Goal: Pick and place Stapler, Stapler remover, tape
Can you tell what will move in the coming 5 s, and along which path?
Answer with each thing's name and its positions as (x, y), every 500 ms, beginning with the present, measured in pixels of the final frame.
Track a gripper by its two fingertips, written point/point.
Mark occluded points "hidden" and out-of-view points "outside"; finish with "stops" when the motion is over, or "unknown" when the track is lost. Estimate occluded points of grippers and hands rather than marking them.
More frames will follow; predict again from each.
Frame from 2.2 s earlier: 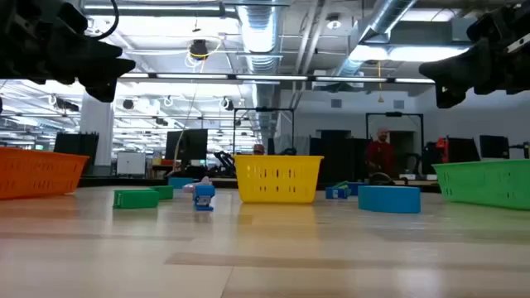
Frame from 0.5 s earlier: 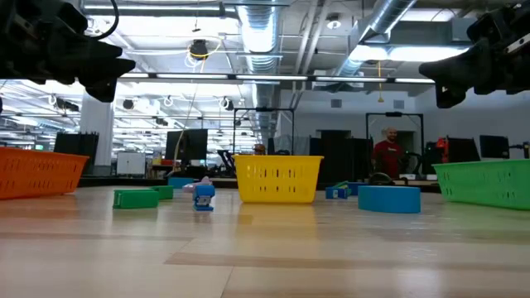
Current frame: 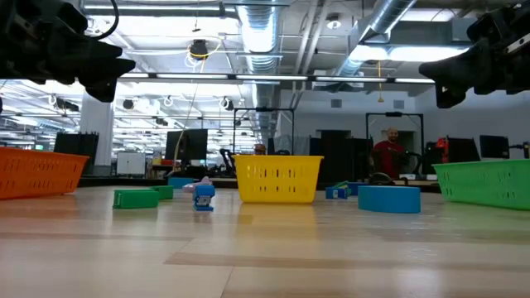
robot's right gripper: (420, 71)/(420, 71) (420, 71)/(420, 71) (420, 71)/(420, 71) (420, 71)/(420, 71) (420, 71)/(420, 71) (420, 71)/(420, 71) (417, 39)/(417, 39) (416, 12)/(416, 12) outside outside outside

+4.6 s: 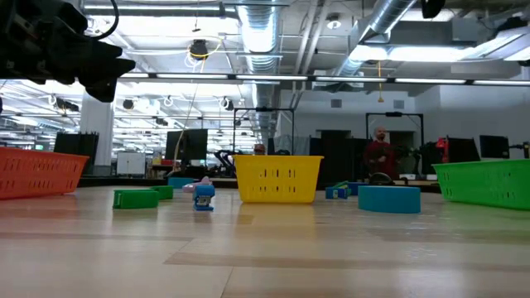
robot's right gripper: outside outside (354, 13)/(354, 13) (348, 40)/(348, 40) (358, 48)/(358, 48) (378, 46)/(374, 50) (396, 43)/(388, 49) (398, 87)/(389, 90) (411, 123)/(382, 126) (424, 132)/(377, 135) (439, 159)/(392, 159)

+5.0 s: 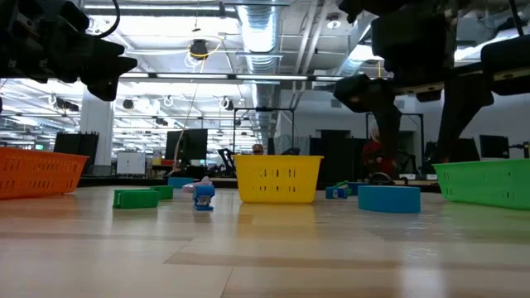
light blue tape roll: (389, 199) (389, 199) (389, 199) (384, 190) (378, 182) (354, 150) (311, 110) (288, 107) (281, 127) (274, 146) (270, 154)
robot's right gripper: (439, 159)/(392, 159) (439, 187)/(394, 182) (436, 201)/(392, 193) (422, 200)/(404, 197) (415, 195)/(404, 193) (380, 151)/(370, 150) (322, 105)/(316, 105) (290, 94)/(286, 93) (277, 90)/(274, 90) (275, 142)/(273, 141) (277, 157)/(275, 156)

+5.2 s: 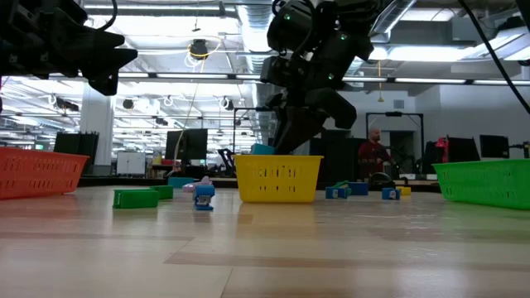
light blue tape roll: (270, 155) (271, 181) (272, 192) stops
robot's right gripper: (278, 157)/(274, 155) (282, 157)/(274, 155) (285, 114)/(277, 114) (308, 99)/(300, 101) (334, 112)/(323, 114) (355, 131)/(345, 131) (371, 140)/(359, 139) (370, 155)/(358, 153) (372, 169)/(358, 166) (363, 169)/(350, 165) (367, 178)/(352, 173)

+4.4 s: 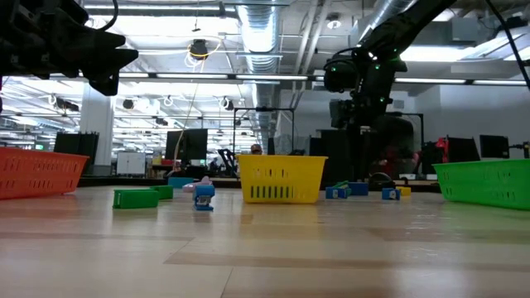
dark blue tape roll: (355, 189) (355, 189) (355, 189) (355, 189) (349, 176) (342, 163) (326, 137) (304, 122) (272, 96) (273, 117) (274, 137)
robot's right gripper: (363, 168)/(350, 164) (369, 178)/(354, 174) (373, 186)/(358, 182) (369, 195)/(357, 192) (367, 194)/(362, 193) (354, 172)/(351, 171) (334, 143)/(331, 142) (313, 130)/(309, 129) (273, 101)/(271, 101) (267, 94)/(266, 94) (272, 143)/(271, 143)

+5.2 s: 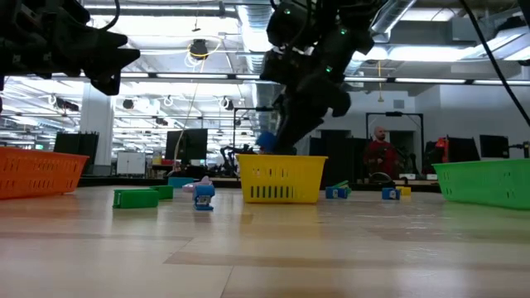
dark blue tape roll: (274, 146) (273, 160) (272, 172) stops
robot's right gripper: (277, 151)/(276, 151) (281, 152)/(277, 152) (287, 152)/(278, 154) (300, 124)/(294, 128) (340, 139)/(328, 140) (345, 141)/(327, 139) (348, 164)/(328, 162) (341, 165)/(325, 164) (336, 163)/(325, 165) (327, 161)/(319, 164) (338, 178)/(331, 177)

